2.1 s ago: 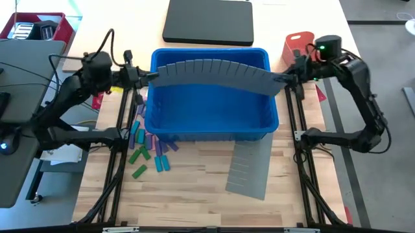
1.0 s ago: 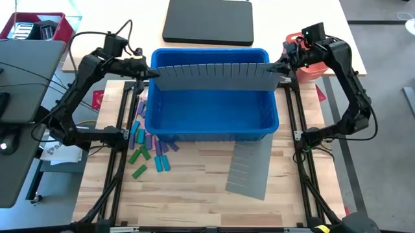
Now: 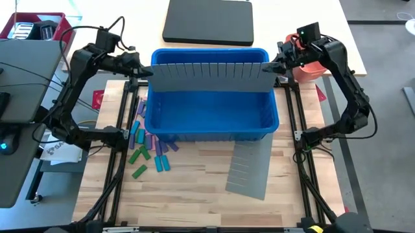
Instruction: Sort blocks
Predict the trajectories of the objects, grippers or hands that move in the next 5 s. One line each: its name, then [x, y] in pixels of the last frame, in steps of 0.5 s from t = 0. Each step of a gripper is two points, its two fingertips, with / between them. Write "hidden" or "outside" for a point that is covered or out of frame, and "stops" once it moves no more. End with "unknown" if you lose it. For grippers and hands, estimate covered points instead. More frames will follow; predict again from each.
robot's right gripper: [263, 69]/[263, 69] [265, 67]/[265, 67] [265, 66]/[265, 66] [264, 67]/[264, 66] [265, 66]/[265, 66] [264, 66]/[264, 66] [264, 66]/[264, 66] [263, 67]/[263, 66] [261, 69]/[261, 69] [260, 75]/[260, 75] [258, 76]/[258, 76]

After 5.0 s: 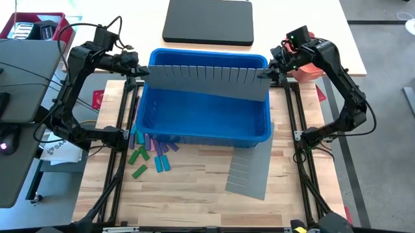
long gray slotted divider: [207, 81] [207, 83] [209, 87] [210, 93] [211, 94] [212, 94] [213, 97] [214, 102] [214, 102] [214, 107] [215, 108]
blue plastic bin: [205, 98] [206, 100] [208, 104] [209, 104] [211, 103] [213, 102] stops
purple block: [172, 145] [173, 147] [176, 152] [177, 153] stops
robot's left gripper: [146, 73]/[146, 73] [147, 77]/[147, 77] [149, 84]/[149, 84] [151, 87]/[151, 87] [154, 93]/[154, 93] [149, 90]/[150, 96] [163, 77]/[165, 84] [173, 96]/[174, 100] [174, 97]/[174, 100] [179, 104]/[179, 107] [180, 105]/[180, 106]
robot's right gripper: [258, 76]/[258, 76] [259, 78]/[259, 78] [260, 79]/[260, 79] [262, 89]/[262, 89] [263, 93]/[263, 93] [265, 88]/[265, 85] [258, 74]/[258, 68] [247, 84]/[247, 84] [249, 79]/[249, 79] [244, 89]/[244, 89] [245, 85]/[245, 84]

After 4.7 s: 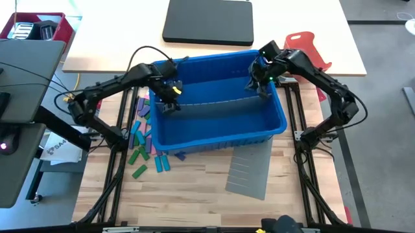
robot's left gripper: [179, 108]/[179, 110] [179, 106]/[179, 107] [181, 102]/[181, 103] [177, 94]/[178, 98] [170, 98]/[171, 102] [169, 97]/[170, 101] [170, 96]/[172, 100] [170, 96]/[172, 100] [168, 97]/[170, 101] [163, 102]/[165, 107] [158, 105]/[160, 109]
robot's right gripper: [244, 89]/[244, 89] [244, 84]/[244, 84] [243, 83]/[243, 83] [243, 83]/[243, 82] [245, 83]/[245, 82] stops

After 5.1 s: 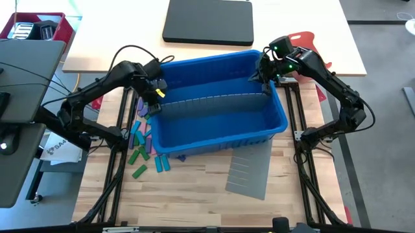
long gray slotted divider: [214, 106] [211, 107] [214, 106] [219, 103] [222, 102] [225, 101] [229, 103] [227, 105] [225, 108] [221, 109] [218, 105]
blue plastic bin: [215, 103] [211, 105] [215, 106] [220, 108] [223, 109] [226, 111] [231, 115] [229, 116] [227, 117] [220, 118] [215, 114]
purple block: [180, 156] [176, 157] hidden hidden hidden hidden hidden hidden hidden hidden [168, 152]
robot's left gripper: [159, 106]/[160, 110] [160, 109]/[160, 110] [164, 106]/[164, 106] [173, 105]/[173, 105] [177, 102]/[177, 102] [183, 101]/[183, 101] [190, 100]/[190, 100] [187, 102]/[187, 102] [180, 105]/[180, 105] [173, 101]/[173, 101] [170, 93]/[170, 93]
robot's right gripper: [247, 81]/[247, 81] [247, 81]/[247, 81] [247, 80]/[247, 80] [247, 80]/[247, 80] [247, 80]/[247, 80] [245, 77]/[245, 76] [245, 75]/[245, 75] [261, 92]/[262, 82] [267, 99]/[267, 90] [267, 111]/[267, 102] [264, 120]/[263, 113]

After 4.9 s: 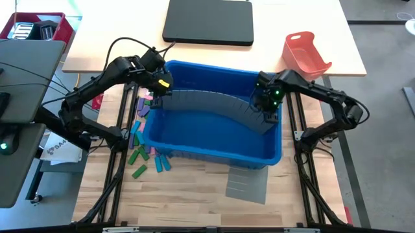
long gray slotted divider: [218, 106] [218, 104] [217, 102] [217, 100] [218, 96] [219, 95] [220, 93] [220, 91] [220, 89] [222, 89] [222, 87]
purple block: [168, 152] [168, 152] [168, 152] [168, 152] [168, 152] [170, 156] [172, 160] stops
robot's right gripper: [265, 121]/[264, 113] [263, 103]/[263, 98] [266, 106]/[268, 96] [270, 115]/[270, 110] [272, 101]/[272, 101] [276, 92]/[276, 92] [277, 89]/[277, 89] [274, 86]/[274, 86] [277, 87]/[277, 87] stops

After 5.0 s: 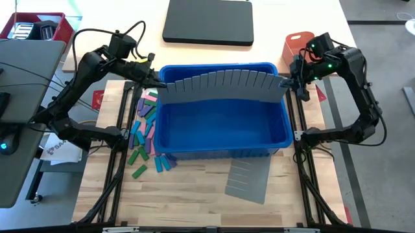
long gray slotted divider: [222, 87] [222, 88] [222, 90] [222, 91] [222, 91] [222, 90] [222, 90] [220, 88] [219, 87] [219, 91] [220, 97]
robot's right gripper: [279, 87]/[279, 87] [279, 87]/[279, 87] [279, 87]/[279, 87] [279, 87]/[279, 86] [279, 87]/[279, 86] [279, 86]/[279, 86] [279, 85]/[279, 85] [274, 83]/[274, 83] [273, 82]/[273, 82] [277, 83]/[277, 83] [277, 96]/[277, 96]

